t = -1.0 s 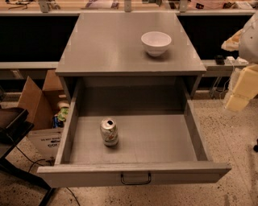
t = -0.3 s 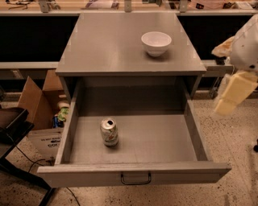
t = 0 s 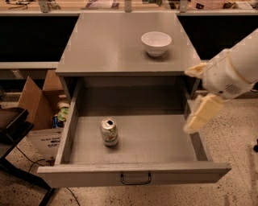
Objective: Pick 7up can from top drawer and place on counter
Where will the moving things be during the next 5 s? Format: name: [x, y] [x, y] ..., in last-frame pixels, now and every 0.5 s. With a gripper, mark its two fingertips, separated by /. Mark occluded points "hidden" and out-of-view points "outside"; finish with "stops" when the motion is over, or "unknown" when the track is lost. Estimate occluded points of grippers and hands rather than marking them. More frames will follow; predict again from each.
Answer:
silver 7up can: [109, 132] [109, 132] [109, 132] [109, 132] [109, 132] [109, 132] [109, 132] [108, 133] [104, 135] [102, 133] [98, 115]
robot gripper with yellow fingers: [186, 131]/[185, 72] [154, 134]/[158, 80] [137, 134]/[143, 81] [129, 133]/[135, 82] [125, 136]/[131, 88] [120, 141]/[127, 96] [112, 145]/[120, 101] [104, 147]/[112, 108] [95, 144]/[102, 121] [95, 141]/[102, 120] [90, 125]/[99, 102]

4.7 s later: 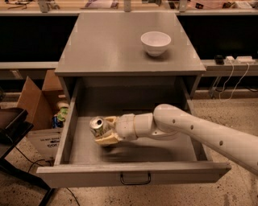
silver 7up can: [101, 132] [96, 107] [85, 78] [75, 49] [78, 35] [90, 39] [97, 41] [101, 43] [103, 43] stops
robot gripper with yellow fingers: [95, 140]/[102, 119] [87, 117]/[97, 94] [75, 87]/[88, 65] [63, 56]/[80, 38] [65, 39]/[83, 27] [79, 42]/[94, 30] [86, 44]/[101, 33] [90, 46]/[105, 35] [93, 47]/[107, 36] [91, 47]/[110, 30] [81, 49]/[114, 14]

